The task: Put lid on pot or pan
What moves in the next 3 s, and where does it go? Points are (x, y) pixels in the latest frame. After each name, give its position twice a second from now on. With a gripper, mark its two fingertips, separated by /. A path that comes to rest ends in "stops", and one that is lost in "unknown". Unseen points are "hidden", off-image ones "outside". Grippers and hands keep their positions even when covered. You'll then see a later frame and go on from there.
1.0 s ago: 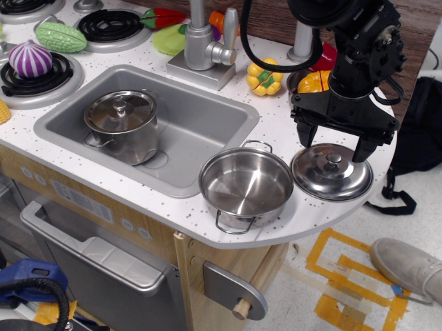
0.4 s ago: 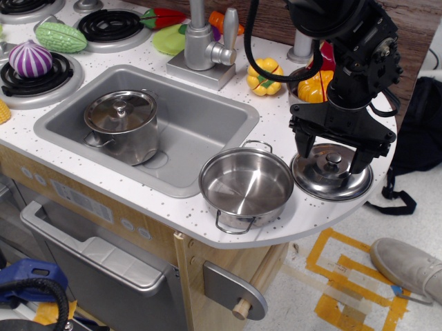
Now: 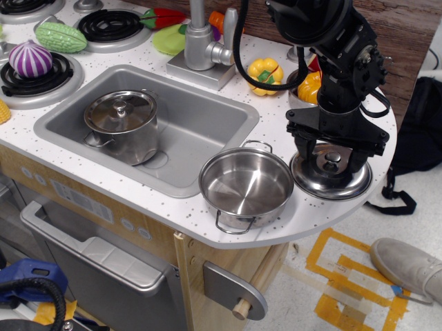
round steel lid: (331, 171) (327, 170) (326, 164) (326, 148) (304, 142) (266, 162) (251, 179)
black robot gripper: (305, 159)/(353, 172) (318, 161)/(339, 165) (316, 154)/(338, 159) (317, 138)/(339, 143) (296, 130)/(317, 137) (257, 151)/(278, 157) (242, 168)/(264, 173)

